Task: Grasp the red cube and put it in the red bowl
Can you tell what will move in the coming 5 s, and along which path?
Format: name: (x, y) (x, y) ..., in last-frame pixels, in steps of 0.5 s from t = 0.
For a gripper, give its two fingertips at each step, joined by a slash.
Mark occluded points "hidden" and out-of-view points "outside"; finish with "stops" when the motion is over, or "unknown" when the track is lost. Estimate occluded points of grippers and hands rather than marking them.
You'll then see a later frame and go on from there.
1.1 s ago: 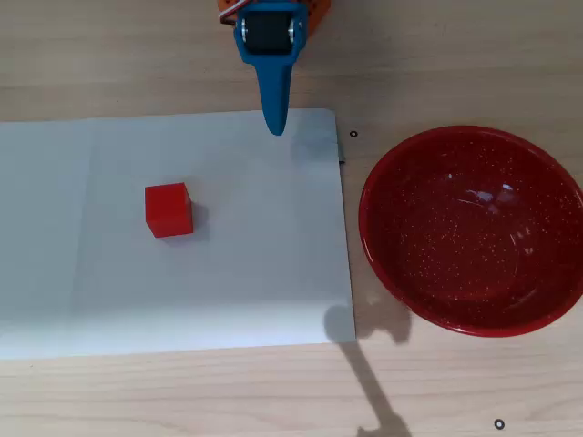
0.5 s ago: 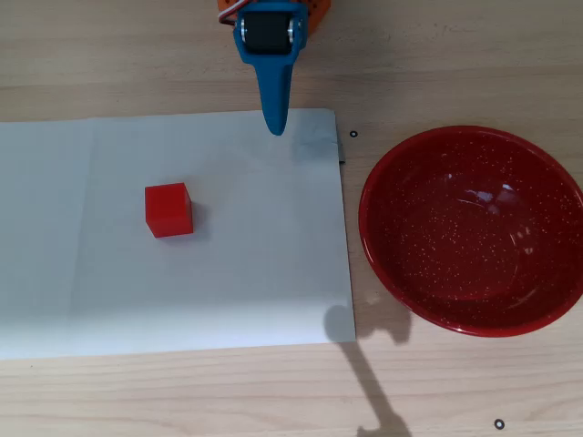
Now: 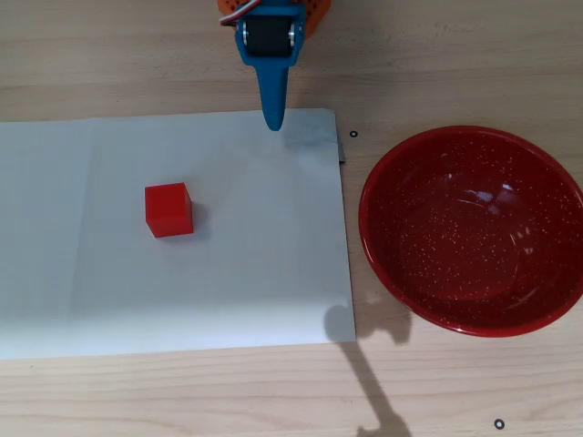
red cube: (169, 210) (169, 210) (169, 210) (169, 210) (169, 210) (169, 210) (169, 209) (205, 194) (292, 161) (380, 129) (446, 153)
blue robot gripper: (274, 129)/(275, 124) (261, 100)/(261, 96) (223, 154)/(226, 121) (185, 207)/(190, 146) (147, 260)/(155, 171) (164, 276)/(163, 178) (172, 266)/(166, 187) (210, 227)/(201, 177) (304, 197)/(286, 146) (399, 166)/(372, 115) (469, 176)/(434, 136)

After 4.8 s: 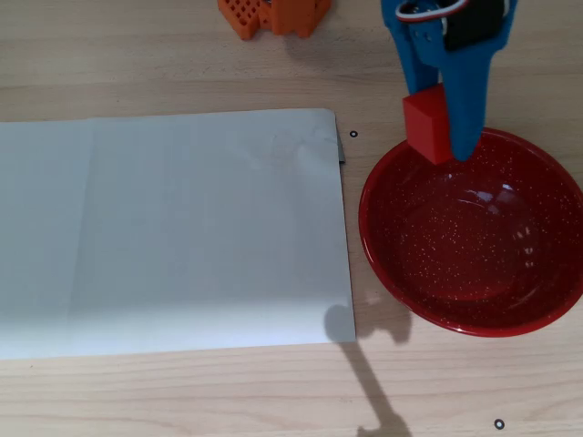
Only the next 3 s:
red cube: (439, 122) (456, 201) (475, 248) (484, 259) stops
blue robot gripper: (463, 159)/(430, 111) (478, 202)/(440, 173) (466, 188)/(440, 172) (350, 109)/(344, 101) (271, 107)/(272, 102) (265, 143)/(266, 136) (268, 135)/(269, 128)

